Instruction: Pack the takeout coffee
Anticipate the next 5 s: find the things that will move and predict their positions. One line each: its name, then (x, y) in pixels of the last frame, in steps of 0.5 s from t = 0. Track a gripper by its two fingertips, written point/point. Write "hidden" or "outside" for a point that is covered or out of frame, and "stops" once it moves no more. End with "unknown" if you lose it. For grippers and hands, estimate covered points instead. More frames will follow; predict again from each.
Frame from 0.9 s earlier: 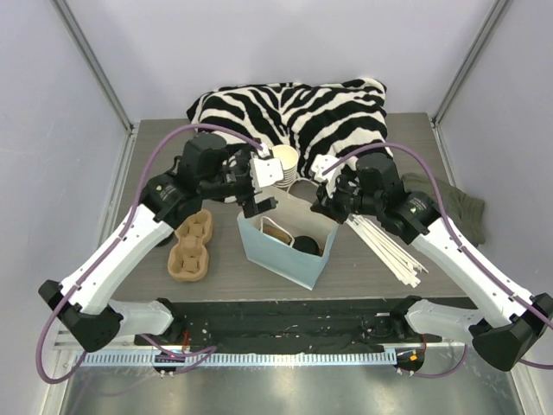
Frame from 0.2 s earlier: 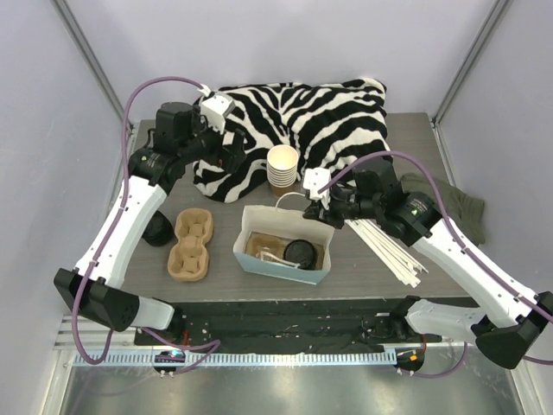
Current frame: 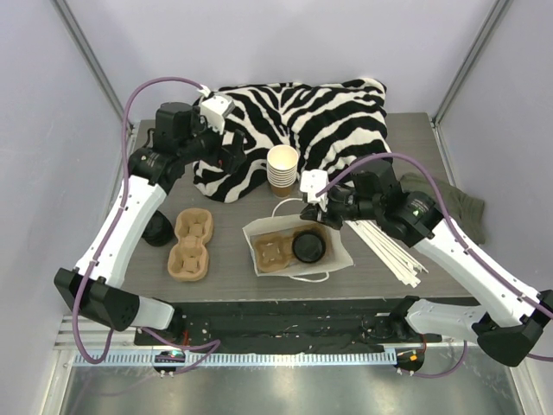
light blue paper bag: (297, 246) (285, 245) (287, 241) (288, 236) stops
white wrapped straw: (376, 249) (376, 249) (376, 249) (376, 249) (376, 249) (376, 249) (376, 249) (371, 249) (364, 248) (363, 241) (369, 178)
robot's left gripper: (218, 139)/(245, 156) (221, 142)/(247, 159) (215, 156)/(239, 164) (215, 160)/(239, 167) (214, 161)/(239, 165) (212, 166)/(237, 167) (213, 171)/(237, 171) stops
robot's right gripper: (301, 214)/(301, 214) (298, 216)/(298, 215) (293, 216)/(295, 206) (288, 196)/(300, 169) (347, 142)/(370, 130) (367, 225)/(375, 221) (360, 236)/(366, 232) (353, 236)/(358, 233) (351, 233)/(353, 231) (350, 232)/(351, 232) (360, 168)/(360, 168)

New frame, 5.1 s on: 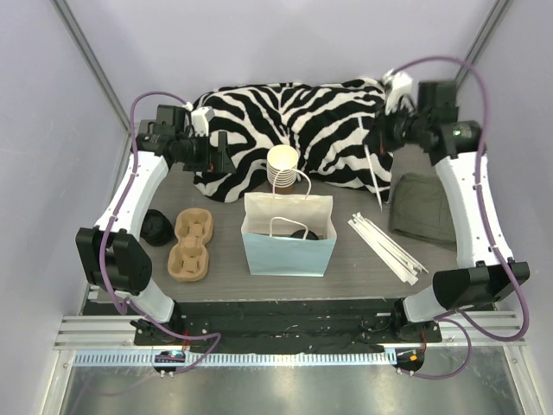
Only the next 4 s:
white wrapped straw: (371, 163) (321, 106) (281, 165) (286, 188) (291, 212) (289, 220) (278, 237) stops
robot's left gripper: (210, 169)/(235, 169) (211, 164)/(236, 163) (210, 164)/(235, 163) (207, 166)/(232, 165) (205, 169)/(230, 169) (205, 169)/(229, 169) (205, 169)/(229, 169) (202, 162)/(228, 164) (185, 139)/(210, 137)
robot's right gripper: (365, 141)/(365, 141) (319, 83)/(319, 82) (273, 148)/(273, 148) (274, 177)/(275, 177) (280, 203)/(280, 203) (283, 215)/(283, 214) (282, 217)/(284, 207) (273, 159)/(280, 145) (356, 110)/(376, 110)

